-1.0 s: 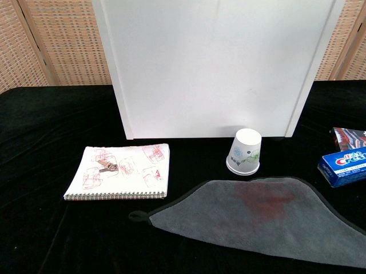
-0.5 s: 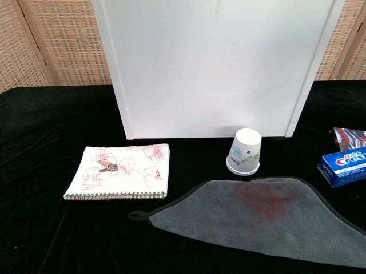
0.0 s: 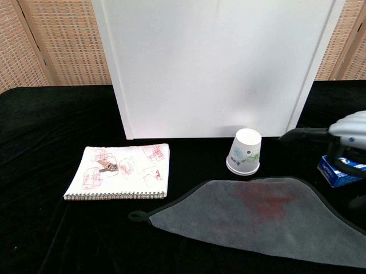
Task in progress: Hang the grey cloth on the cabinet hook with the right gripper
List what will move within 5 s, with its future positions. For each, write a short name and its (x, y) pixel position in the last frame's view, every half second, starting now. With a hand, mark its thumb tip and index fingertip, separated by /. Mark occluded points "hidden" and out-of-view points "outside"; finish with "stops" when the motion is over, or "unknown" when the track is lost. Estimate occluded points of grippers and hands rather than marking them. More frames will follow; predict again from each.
grey cloth with red stain: (265, 220) (265, 220) (265, 220) (266, 221) (273, 221) (252, 197) (253, 96) (275, 81) (284, 86) (292, 87) (300, 90)
right five-fingered robot hand: (350, 205)/(280, 139) (272, 234)/(213, 180) (257, 243)/(202, 192) (251, 237)/(212, 203) (238, 212)/(228, 201) (242, 170)/(234, 158) (279, 73)/(272, 53) (300, 37)/(296, 16) (313, 37)/(311, 18) (324, 36)/(324, 19) (335, 38)/(335, 22)

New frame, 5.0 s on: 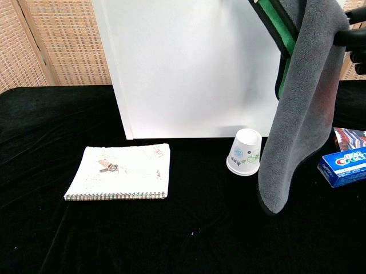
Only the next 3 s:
grey cloth with red stain: (300, 90) (300, 86) (302, 90) (301, 88) (300, 96) (297, 103) (218, 129)
right five-fingered robot hand: (335, 38)/(335, 22) (336, 34)/(337, 19) (337, 38)/(339, 25) (335, 37)/(337, 24) (332, 53)/(333, 40) (329, 62)/(328, 49) (348, 76)/(315, 45)

